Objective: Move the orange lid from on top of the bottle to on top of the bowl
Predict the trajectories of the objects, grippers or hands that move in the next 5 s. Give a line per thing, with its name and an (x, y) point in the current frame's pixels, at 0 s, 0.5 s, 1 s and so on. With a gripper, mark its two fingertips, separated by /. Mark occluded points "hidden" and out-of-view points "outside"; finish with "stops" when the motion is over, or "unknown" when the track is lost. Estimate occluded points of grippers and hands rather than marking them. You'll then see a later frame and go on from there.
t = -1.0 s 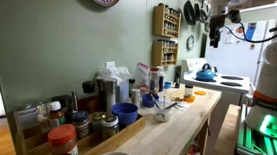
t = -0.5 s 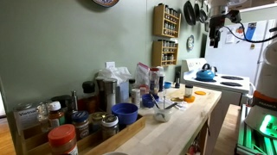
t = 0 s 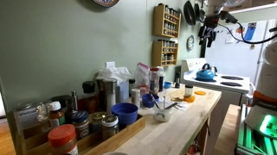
gripper: (208, 48)/(201, 46) (190, 54)/(179, 54) (188, 56)/(177, 56) (188, 56)/(177, 56) (178, 62)/(166, 61) (174, 64)/(162, 63) (171, 63)/(159, 62) (169, 64)/(158, 63) (167, 68)/(157, 67) (161, 68)/(155, 67) (161, 69)/(158, 69)

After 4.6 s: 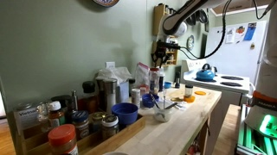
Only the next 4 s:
orange lid: (155, 69) (155, 69) (155, 69) (156, 67) (161, 62) (161, 63) (161, 64) stops
gripper: (160, 68)/(155, 67) (162, 69)/(158, 69) (160, 70)/(159, 70) (160, 67)/(159, 67) (167, 62)/(166, 62) (165, 63)/(164, 63) (165, 64)/(164, 64) (164, 64)/(163, 64) (164, 66)/(163, 66)

